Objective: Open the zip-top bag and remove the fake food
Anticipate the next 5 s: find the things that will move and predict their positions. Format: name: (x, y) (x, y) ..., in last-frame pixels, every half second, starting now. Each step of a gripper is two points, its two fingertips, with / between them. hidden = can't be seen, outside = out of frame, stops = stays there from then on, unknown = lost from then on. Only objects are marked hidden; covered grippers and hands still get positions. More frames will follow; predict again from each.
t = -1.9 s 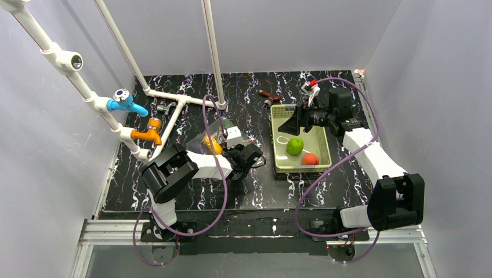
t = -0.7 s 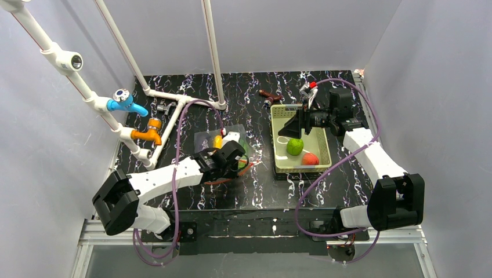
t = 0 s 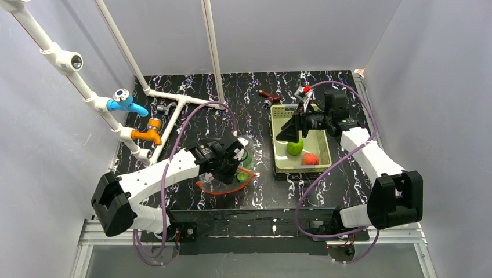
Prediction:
clear zip-top bag with orange zipper: (227, 164) (227, 170) (228, 170) (231, 171) (235, 173) (239, 175) stops
dark green cucumber: (235, 179) (234, 185) (235, 184) (239, 184) (244, 184) (249, 183) (270, 144) (279, 141) (283, 145) stops
light green gourd: (247, 161) (247, 171) (247, 169) (249, 169) (252, 169) (254, 169) (254, 169) (254, 169) (254, 169) (254, 169) hidden
robot's left gripper: (233, 182)/(233, 182) (229, 192)/(229, 192) (233, 189)/(234, 189) (232, 201)/(232, 201) (226, 210)/(226, 210) (239, 194)/(239, 194) (268, 152)/(268, 152) (277, 146)/(282, 147) (265, 146)/(283, 149) (246, 152)/(265, 162) (248, 202)/(259, 216)
robot's right gripper: (276, 137)/(281, 128) (279, 131)/(289, 123) (286, 123)/(300, 117) (282, 127)/(293, 121) (281, 128)/(290, 122) (288, 126)/(297, 120) (295, 121)/(305, 116) stops

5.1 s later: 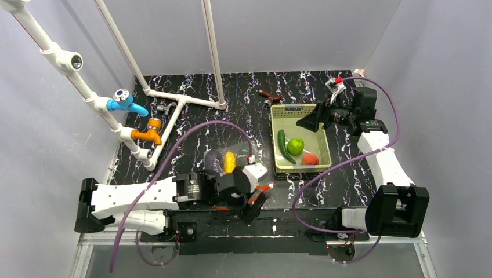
clear zip-top bag with orange zipper: (239, 175) (238, 174) (237, 171) (234, 166) (230, 159) (228, 156) (226, 156) stops
light green gourd: hidden (254, 169) hidden hidden (251, 155) (249, 154) (245, 154) (244, 153) stops
yellow toy corn: (230, 165) (230, 165) (229, 164) (228, 161) (224, 157) (222, 155) (219, 153) (219, 151) stops
purple toy eggplant: (216, 168) (216, 168) (215, 168) (213, 166) (210, 162) (209, 160) (206, 158) (205, 157) stops
robot's left gripper: (246, 197)/(259, 213) (247, 198)/(252, 202) (248, 183)/(254, 186) (248, 172)/(258, 176) (240, 165)/(258, 164) (240, 164)/(251, 165) (234, 164)/(247, 166) (238, 163)/(252, 165) (241, 161)/(250, 163) (245, 163)/(245, 163) (236, 162)/(253, 165)
robot's right gripper: (297, 122)/(306, 116) (296, 122)/(305, 116) (289, 126)/(297, 120) (286, 127)/(295, 121) (284, 130)/(292, 125) (272, 137)/(279, 131) (255, 158)/(261, 147) (250, 164)/(255, 152) (249, 168)/(254, 157) (257, 154)/(261, 142) (260, 151)/(264, 139)

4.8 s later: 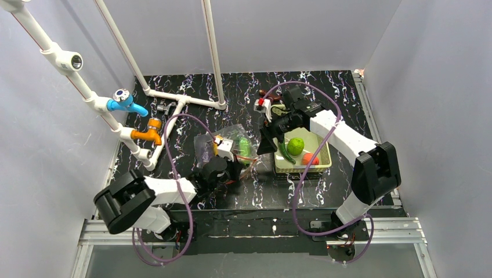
robot's left gripper: (244, 164)/(244, 164) (243, 161)/(252, 162) (233, 158)/(248, 162) (233, 166)/(242, 169) (236, 160)/(250, 165) (226, 154)/(246, 156) (225, 153)/(243, 157) (222, 152)/(237, 167) (220, 154)/(224, 160) (237, 150)/(237, 150) (248, 148)/(250, 149)
robot's right gripper: (257, 153)/(261, 142) (262, 148)/(267, 136) (262, 147)/(267, 136) (262, 146)/(268, 136) (267, 141)/(274, 130) (268, 138)/(275, 128) (268, 138)/(275, 129) (268, 139)/(274, 131) (272, 138)/(277, 129) (273, 137)/(279, 128) (276, 135)/(281, 126)

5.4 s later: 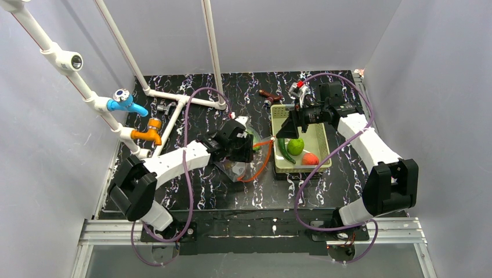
clear zip-top bag with orange zipper: (242, 152) (237, 148) (233, 145) (232, 142) (232, 140) (229, 139) stops
light green gourd: (252, 141) (241, 136) (241, 135) (241, 132) (241, 128) (236, 127) hidden hidden (250, 145) (273, 140) (290, 132)
yellow toy corn: hidden (226, 143) (224, 142) (221, 140) (220, 138) (217, 137) stops
robot's left gripper: (244, 155)/(253, 157) (265, 160)/(267, 161) (256, 155)/(261, 155) (243, 147)/(249, 145) (246, 141)/(256, 138) (244, 138)/(249, 136) (244, 143)/(244, 143) (240, 153)/(240, 153) (243, 156)/(243, 156) (249, 159)/(249, 159) (278, 147)/(278, 147)
robot's right gripper: (276, 135)/(282, 126) (281, 131)/(287, 123) (284, 130)/(290, 122) (284, 130)/(291, 122) (294, 125)/(308, 119) (295, 125)/(309, 119) (286, 129)/(293, 122) (285, 129)/(292, 123) (285, 129)/(292, 123) (291, 126)/(299, 120) (306, 118)/(317, 112)

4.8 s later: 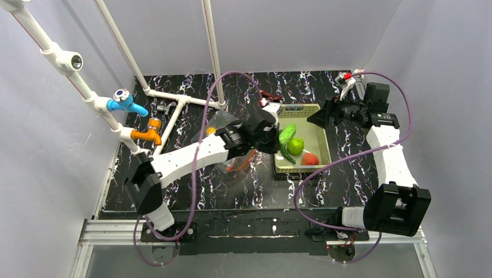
clear zip-top bag with orange zipper: (228, 142) (228, 142) (228, 142) (228, 142) (227, 142) (226, 142) (224, 141) (217, 137) (208, 135) (203, 131) (199, 127)
yellow toy corn: (214, 136) (214, 136) (214, 136) (214, 136) (215, 136) (215, 137) (216, 137) (210, 133) (206, 131) (201, 129) (196, 126)
purple toy eggplant: hidden hidden hidden hidden hidden hidden (205, 144) (199, 139) (195, 136) (190, 133) (184, 130)
robot's left gripper: (281, 146)/(281, 146) (293, 139)/(293, 139) (289, 130)/(302, 133) (274, 127)/(293, 134) (251, 146)/(271, 149) (247, 151)/(256, 151) (239, 149)/(247, 148) (225, 146)/(236, 142) (218, 142)/(231, 139) (213, 137)/(226, 133) (204, 134)/(217, 129)
robot's right gripper: (307, 118)/(318, 111) (314, 115)/(329, 111) (323, 106)/(340, 109) (316, 109)/(330, 111) (311, 115)/(323, 113) stops

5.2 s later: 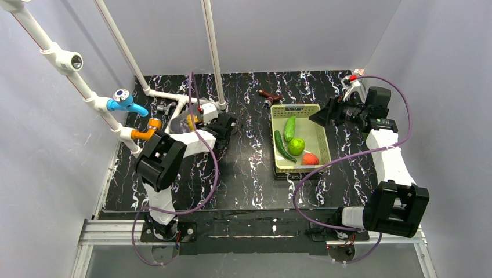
yellow toy corn: (194, 124) (189, 118) (185, 116) (182, 115) hidden hidden hidden hidden (187, 118) stops
robot's left gripper: (203, 134)/(216, 130) (196, 132)/(209, 126) (199, 130)/(208, 126) (201, 126)/(201, 126) (205, 128)/(205, 128) (215, 131)/(215, 131) (213, 127)/(223, 125) (206, 124)/(219, 124) (205, 122)/(215, 123) (207, 127)/(217, 127) (206, 121)/(215, 121)
robot's right gripper: (310, 116)/(321, 113) (310, 117)/(321, 114) (309, 119)/(320, 117) (308, 119)/(317, 116) (306, 121)/(315, 118) stops

